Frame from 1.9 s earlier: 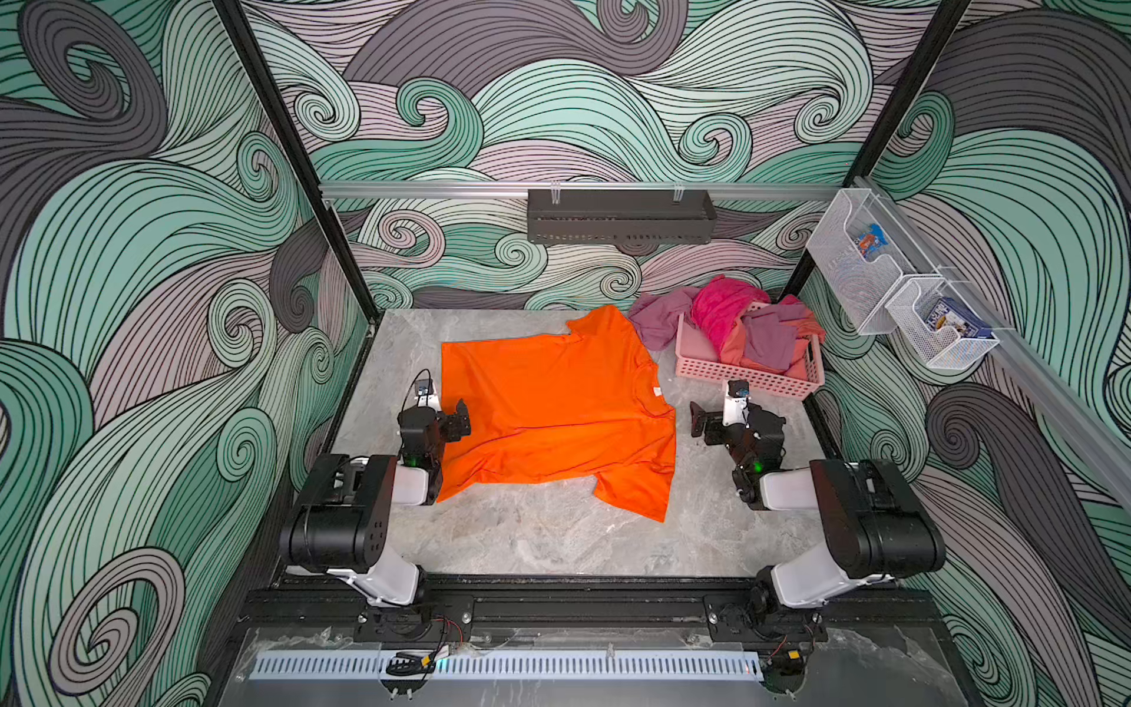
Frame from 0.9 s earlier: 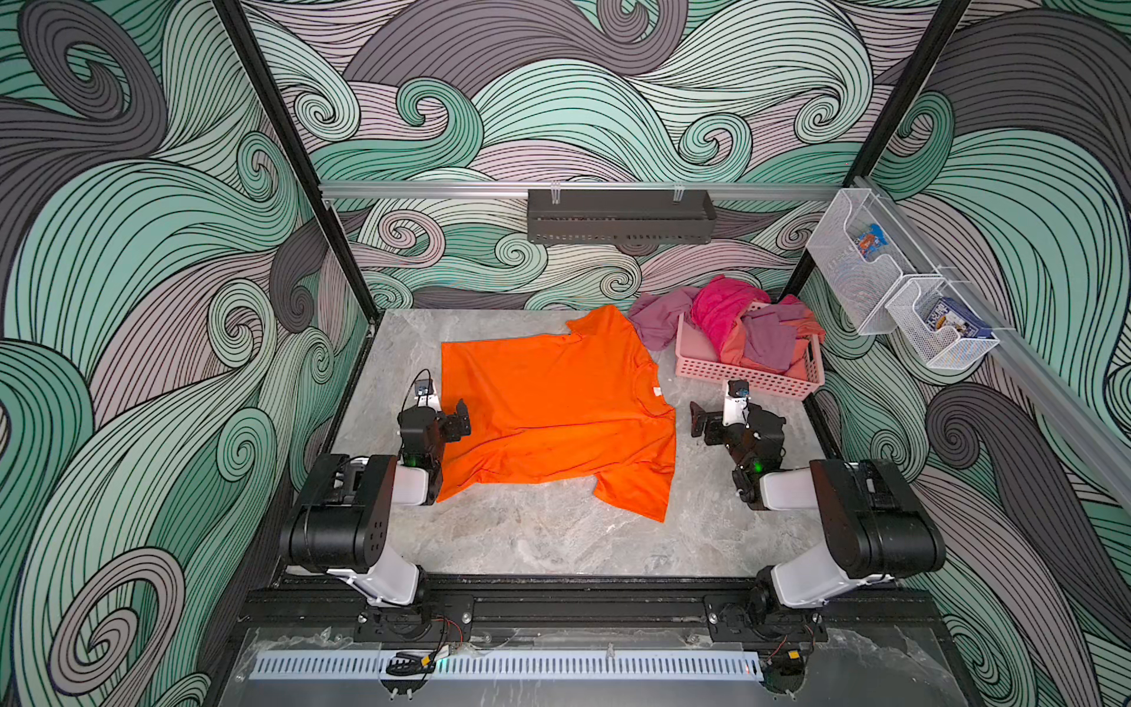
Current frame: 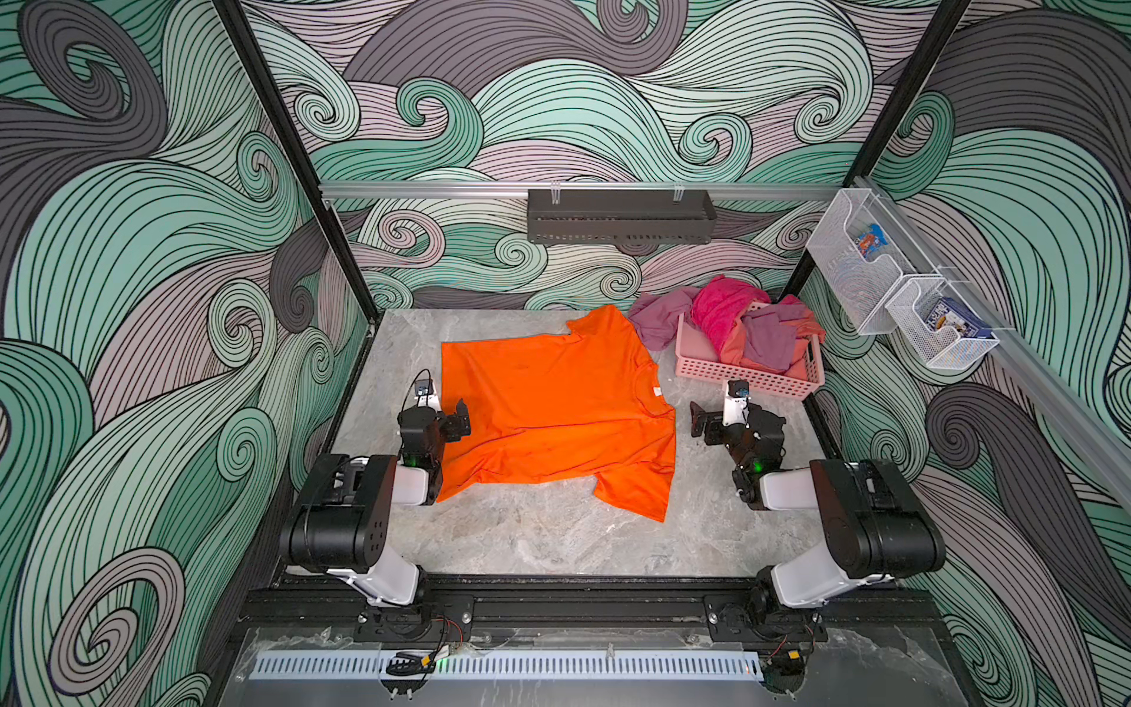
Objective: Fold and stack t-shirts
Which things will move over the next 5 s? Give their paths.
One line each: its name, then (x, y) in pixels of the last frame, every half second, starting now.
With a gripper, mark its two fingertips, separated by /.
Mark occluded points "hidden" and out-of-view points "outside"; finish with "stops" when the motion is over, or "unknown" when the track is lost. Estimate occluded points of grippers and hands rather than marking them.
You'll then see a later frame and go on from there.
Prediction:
robot's left gripper: (419, 406)/(460, 402) (419, 406)/(460, 402) (423, 403)/(464, 399) (425, 343)/(451, 341) (514, 421)/(538, 409) (533, 406)/(560, 390) (493, 444)/(516, 432) (429, 502)/(460, 480) (436, 505)/(464, 483) (450, 493)/(451, 492) (449, 477)/(450, 476)
robot's right gripper: (691, 404)/(732, 400) (691, 404)/(732, 400) (691, 403)/(732, 400) (701, 331)/(745, 330) (606, 410)/(632, 412) (633, 411)/(652, 411) (657, 399)/(682, 412) (652, 414)/(674, 426) (655, 421)/(675, 431) (655, 422)/(675, 432) (667, 460)/(684, 476)

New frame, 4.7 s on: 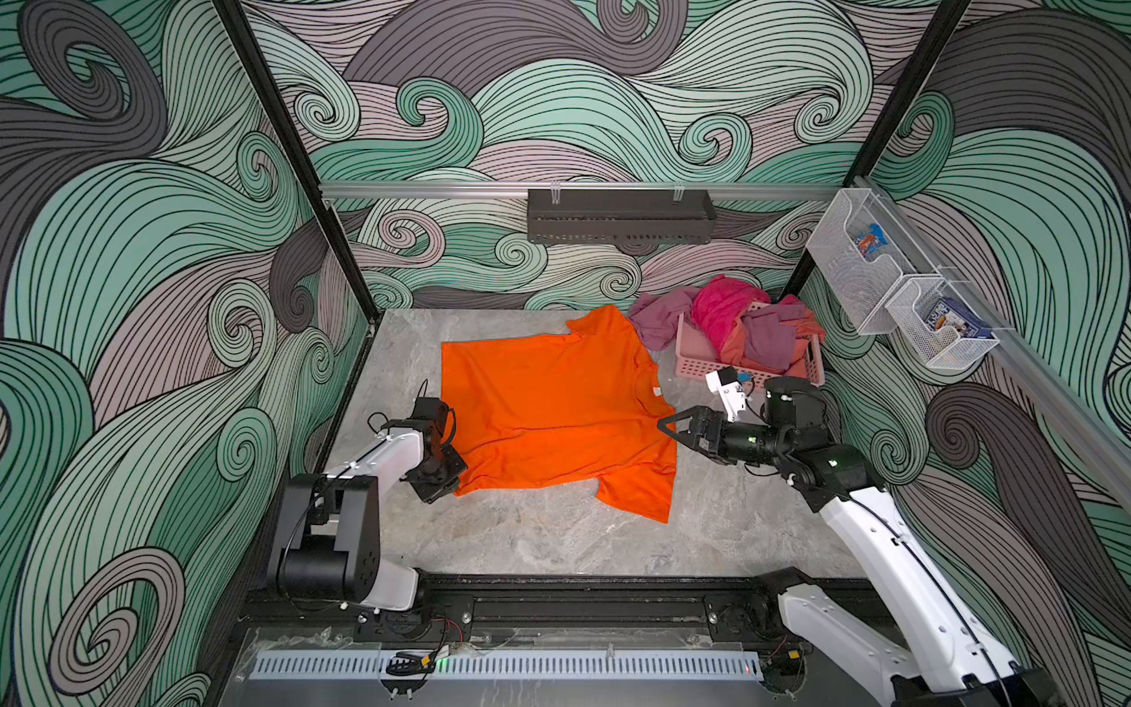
orange t-shirt: (565, 414) (565, 414) (564, 414) (563, 415) (564, 424) (569, 442) (566, 431) (564, 421) stops
robot's left gripper: (451, 489)/(452, 488) (448, 478)/(450, 477) (448, 479)/(449, 478) (446, 480)/(448, 479) (444, 483)/(445, 481) (444, 503)/(445, 502) (450, 474)/(451, 473) (445, 450)/(447, 449) (451, 439)/(453, 437) (432, 429)/(463, 397) (435, 464)/(466, 430)
robot's right gripper: (658, 425)/(678, 436) (666, 478)/(681, 493) (668, 488)/(687, 504) (659, 485)/(674, 498) (669, 494)/(670, 495) (680, 509)/(681, 511) (669, 469)/(672, 472) (657, 434)/(658, 435) (643, 399)/(653, 411) (641, 408)/(660, 429) (620, 463)/(640, 477)

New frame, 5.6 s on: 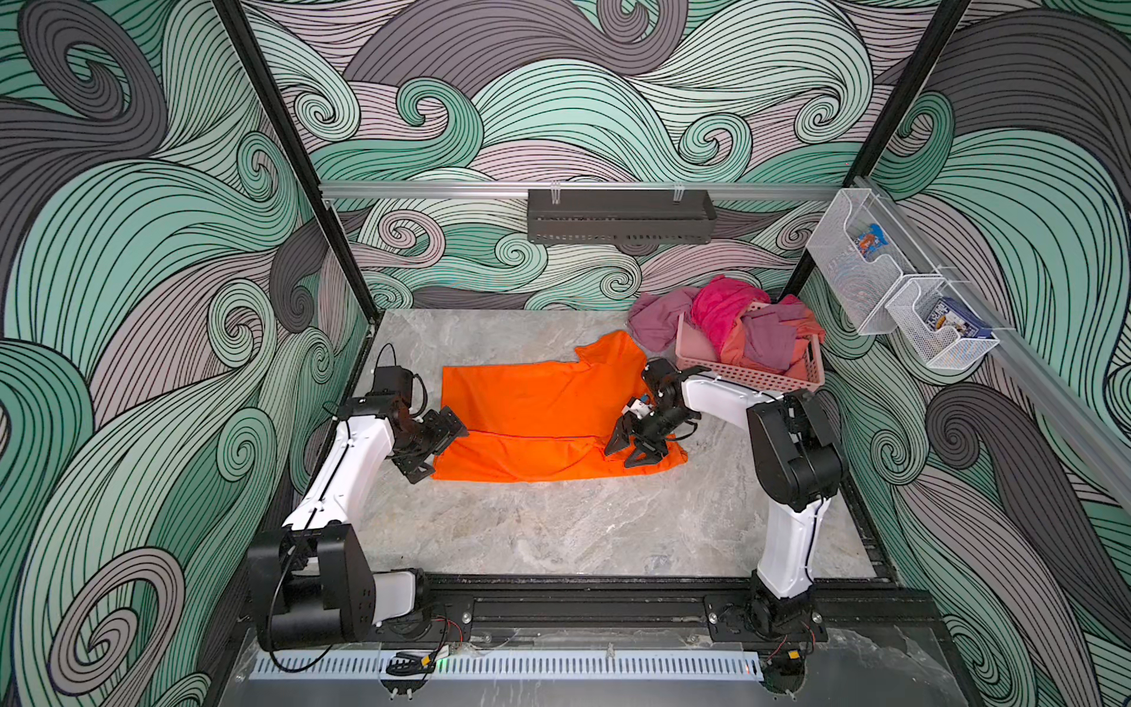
robot's right gripper: (605, 453)/(625, 465) (603, 451)/(619, 461) (610, 454)/(611, 454) (601, 421)/(603, 422) (603, 411)/(614, 413) (604, 395)/(617, 397) (597, 398)/(614, 398) (569, 390)/(583, 394) (576, 363)/(590, 373) (608, 424)/(624, 428) (609, 421)/(625, 424)

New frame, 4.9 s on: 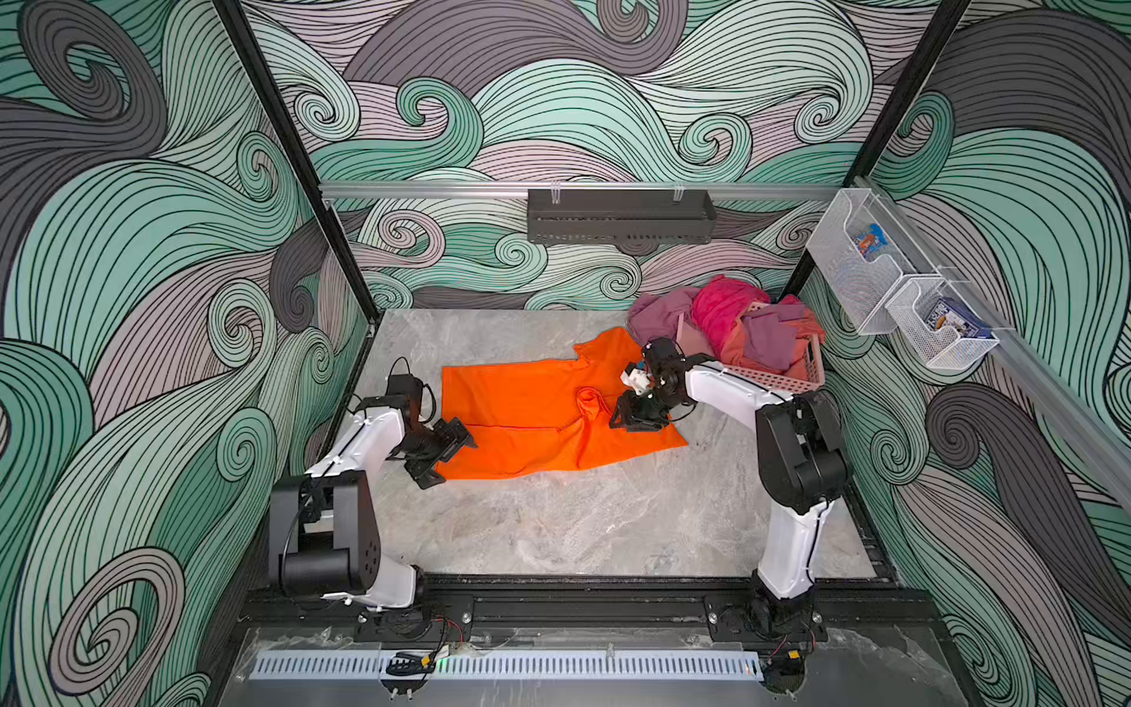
robot's left gripper: (445, 478)/(475, 446) (445, 478)/(474, 446) (444, 482)/(474, 451) (444, 487)/(474, 455) (444, 490)/(474, 458) (443, 490)/(474, 459) (443, 491)/(474, 459) (438, 484)/(470, 454) (435, 437)/(459, 418) (445, 438)/(456, 430) (451, 431)/(452, 430)
robot's right gripper: (610, 426)/(627, 429) (609, 416)/(626, 416) (603, 412)/(618, 410) (613, 417)/(627, 413) (607, 422)/(618, 418) (610, 418)/(613, 417) (614, 397)/(615, 397) (616, 391)/(633, 383) (633, 375)/(662, 365) (664, 417)/(699, 410) (674, 432)/(707, 435)

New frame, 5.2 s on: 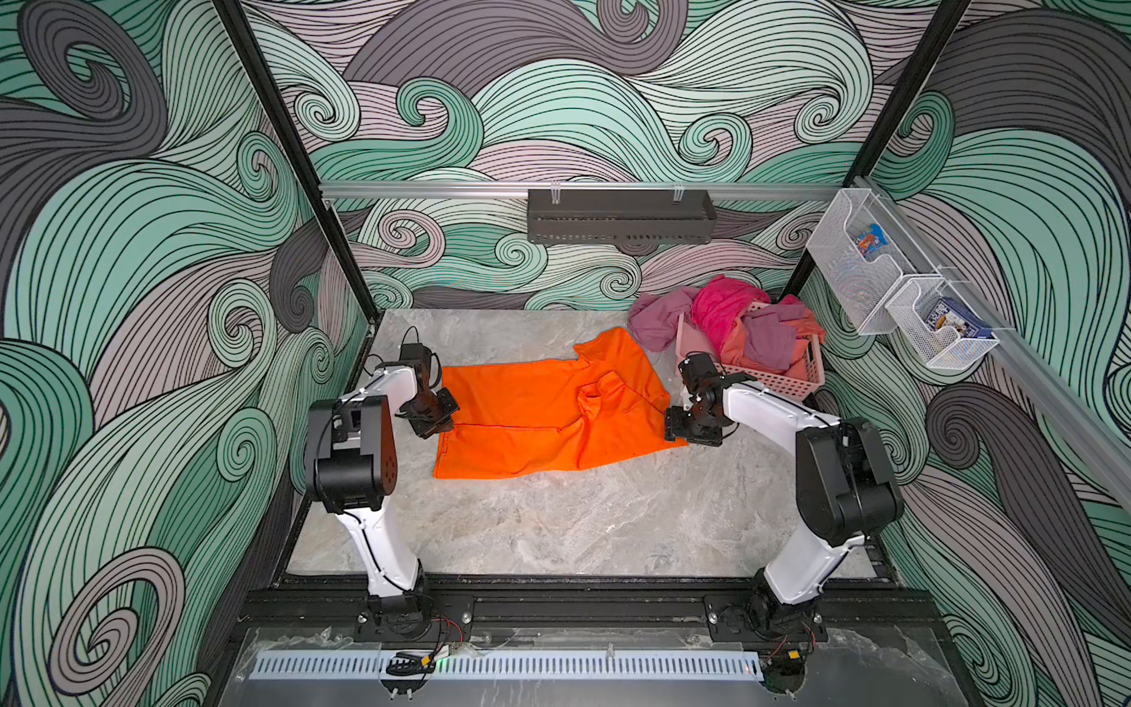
robot's left gripper: (451, 427)/(452, 427) (452, 429)/(452, 429) (452, 430)/(453, 429) (453, 430)/(453, 430) (448, 429)/(448, 428) (454, 430)/(459, 426) (447, 450)/(459, 439) (431, 475)/(461, 451) (435, 489)/(457, 471) (447, 471)/(448, 470) (441, 465)/(442, 464)
robot's right gripper: (666, 437)/(696, 441) (661, 430)/(680, 432) (668, 436)/(672, 436) (685, 459)/(687, 459) (675, 479)/(702, 484) (673, 476)/(702, 480) (668, 486)/(695, 493) (668, 486)/(694, 493) (668, 487)/(694, 493) (670, 487)/(693, 493) (681, 491)/(682, 491)

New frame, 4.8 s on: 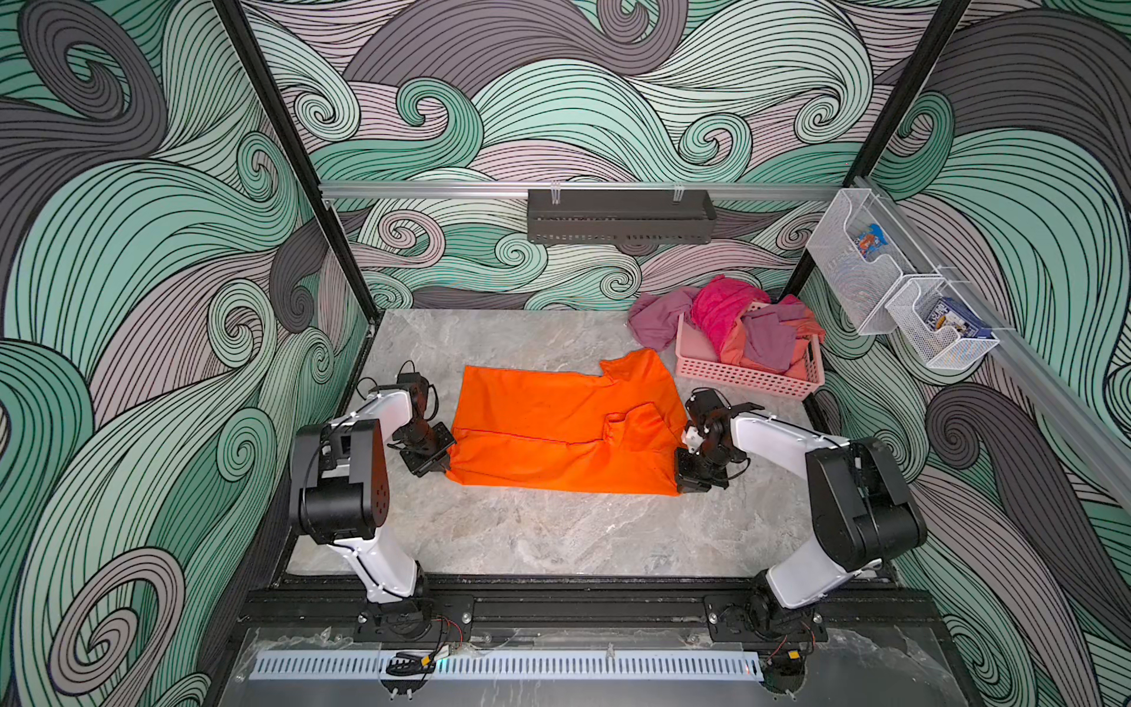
robot's left gripper: (446, 469)/(447, 468) (432, 474)/(433, 473) (416, 479)/(442, 454) (414, 441)/(444, 411) (428, 413)/(451, 384) (430, 379)/(446, 358) (433, 385)/(447, 365) (434, 390)/(447, 372) (439, 379)/(450, 364) (468, 372)/(478, 360) (449, 369)/(461, 360)
robot's right gripper: (680, 490)/(682, 491) (682, 493)/(684, 493) (676, 487)/(713, 496) (693, 443)/(695, 443) (684, 391)/(707, 397) (650, 363)/(671, 370) (643, 358)/(661, 363) (643, 367)/(658, 371) (648, 375)/(649, 375) stops

